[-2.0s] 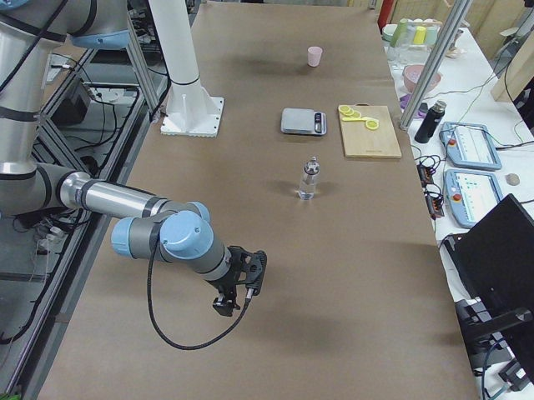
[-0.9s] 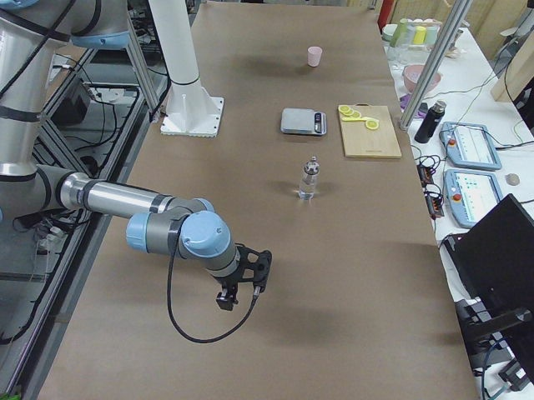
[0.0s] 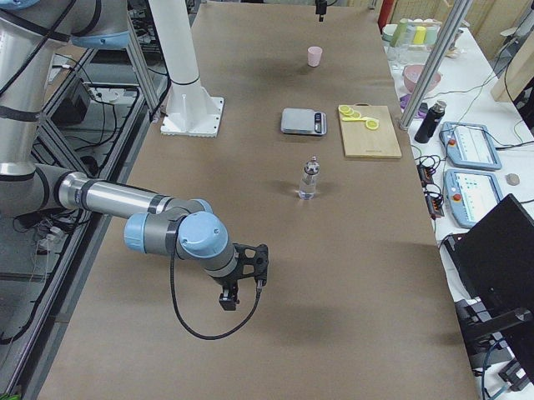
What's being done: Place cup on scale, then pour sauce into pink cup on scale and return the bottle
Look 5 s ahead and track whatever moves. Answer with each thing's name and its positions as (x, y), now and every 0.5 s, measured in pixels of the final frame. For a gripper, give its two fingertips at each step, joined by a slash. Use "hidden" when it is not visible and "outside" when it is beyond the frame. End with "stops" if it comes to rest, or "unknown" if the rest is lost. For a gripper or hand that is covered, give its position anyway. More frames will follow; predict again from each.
robot's left gripper: (317, 16)/(320, 22) (320, 21)/(324, 28) (320, 27)/(324, 35) (316, 34)/(320, 42) (315, 39)/(318, 46) (313, 44)/(315, 51) (311, 50)/(312, 54) (311, 52)/(311, 54) (311, 53)/(312, 54) (314, 53)/(314, 53) (317, 54)/(317, 54)
robot's right gripper: (240, 269)/(237, 301) (235, 262)/(243, 292) (232, 265)/(245, 293) (243, 254)/(261, 278) (255, 237)/(275, 259) (268, 223)/(291, 240) (284, 216)/(306, 231) (289, 206)/(311, 218) (296, 194)/(319, 202) (299, 183)/(321, 191) (298, 184)/(319, 193)

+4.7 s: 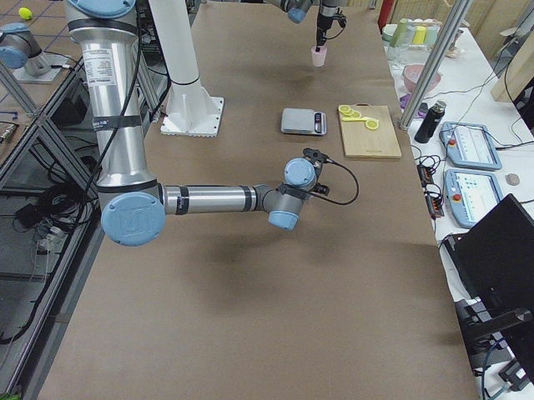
pink cup: (319, 57) (318, 64) (318, 71) (318, 81) (316, 90) (312, 96) (309, 102) (306, 107) (305, 110) stops
robot's left gripper: (316, 52)/(316, 53) (317, 57)/(317, 57) (317, 66)/(317, 66) (315, 77)/(315, 77) (316, 84)/(316, 84) (309, 90)/(310, 90) (304, 98)/(304, 98) (303, 102)/(303, 103) (302, 105)/(303, 106) (301, 107)/(301, 107) (299, 108)/(299, 109)

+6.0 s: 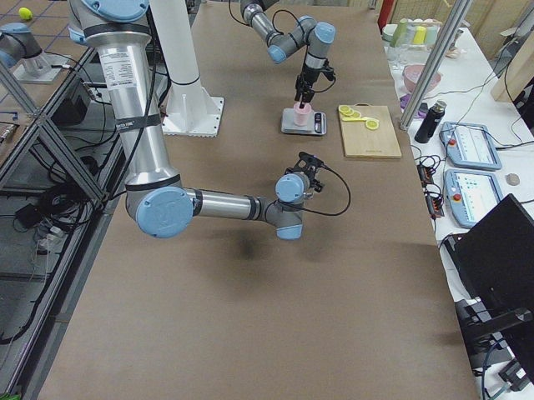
clear glass sauce bottle: (309, 179) (309, 178) (309, 177) hidden hidden hidden hidden hidden (305, 123) (299, 130) (295, 134)
robot's left gripper: (297, 102)/(301, 109) (299, 94)/(303, 100) (305, 78)/(310, 83) (310, 63)/(314, 68) (317, 44)/(320, 49) (327, 22)/(328, 28) (326, 8)/(327, 15) (324, 3)/(323, 10) outside/(320, 5) outside/(316, 5) outside/(316, 2)
robot's right gripper: (299, 173)/(318, 182) (302, 175)/(315, 182) (302, 173)/(316, 180) (313, 161)/(327, 168) (325, 143)/(339, 151) (327, 131)/(341, 139) (318, 124)/(331, 130) (313, 113)/(326, 119) (304, 115)/(317, 121) (291, 127)/(305, 133) (290, 135)/(304, 139)

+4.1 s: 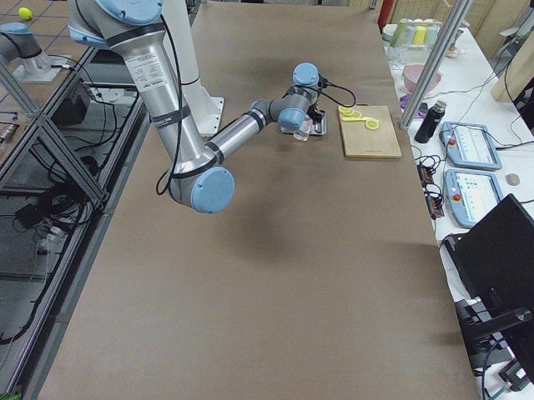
clear glass sauce bottle: (305, 123) (297, 133) (295, 134) (294, 133) (293, 133) (294, 133) (295, 133) (298, 133) (301, 133) stops
robot's left gripper: outside/(319, 5) outside/(316, 4) outside/(317, 1) outside outside stops
robot's right gripper: (300, 117)/(314, 123) (290, 130)/(304, 135) (290, 135)/(304, 140) (289, 134)/(302, 137) (288, 132)/(301, 135) (290, 135)/(303, 137) (291, 134)/(304, 137) (295, 133)/(308, 135) (297, 132)/(310, 134) (300, 133)/(313, 135) (302, 134)/(314, 135)

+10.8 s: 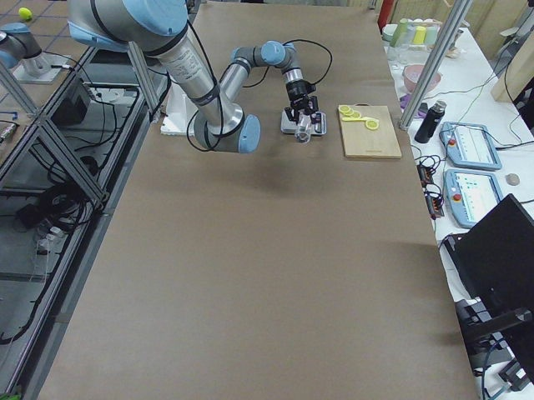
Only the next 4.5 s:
clear glass sauce bottle: (304, 126) (303, 126) (302, 126) (304, 124) (305, 121) (306, 121) (308, 122) (310, 124) (305, 131) (300, 139)
robot's right gripper: (300, 131)/(313, 126) (300, 131)/(313, 126) (298, 132)/(310, 127) (298, 130)/(310, 124) (300, 125)/(313, 120) (303, 125)/(316, 120) (304, 127)/(317, 124) (306, 127)/(319, 125) (303, 132)/(317, 132) (296, 138)/(311, 139)

